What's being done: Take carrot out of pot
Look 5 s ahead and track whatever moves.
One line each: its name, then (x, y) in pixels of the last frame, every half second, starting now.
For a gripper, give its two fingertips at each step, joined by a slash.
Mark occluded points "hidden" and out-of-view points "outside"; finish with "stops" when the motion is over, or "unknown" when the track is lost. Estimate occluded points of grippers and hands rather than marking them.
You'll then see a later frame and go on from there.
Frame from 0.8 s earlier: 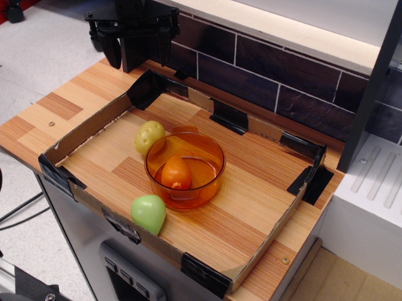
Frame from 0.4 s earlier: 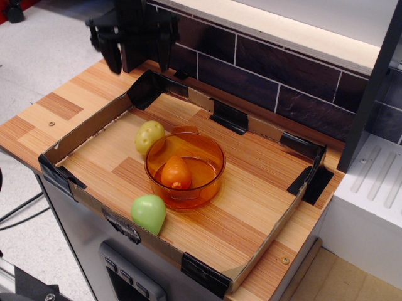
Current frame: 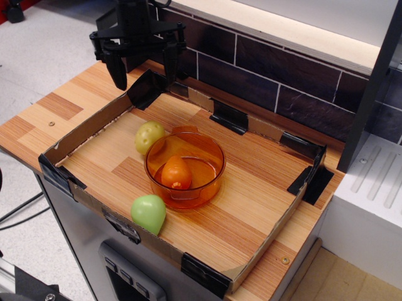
orange toy carrot: (176, 173) (176, 173) (176, 173) (176, 173) (176, 173) (179, 175) (183, 177) (186, 169) (188, 155) (225, 134) (261, 151)
black robot gripper: (122, 90)/(171, 83) (137, 122)/(189, 119) (151, 155)/(207, 154) (153, 160)/(208, 159) (155, 166)/(210, 164) (159, 172)/(208, 170) (162, 179)/(207, 177) (165, 172)/(206, 170) (168, 156)/(207, 152) (204, 136)/(240, 131) (241, 152)/(275, 148)

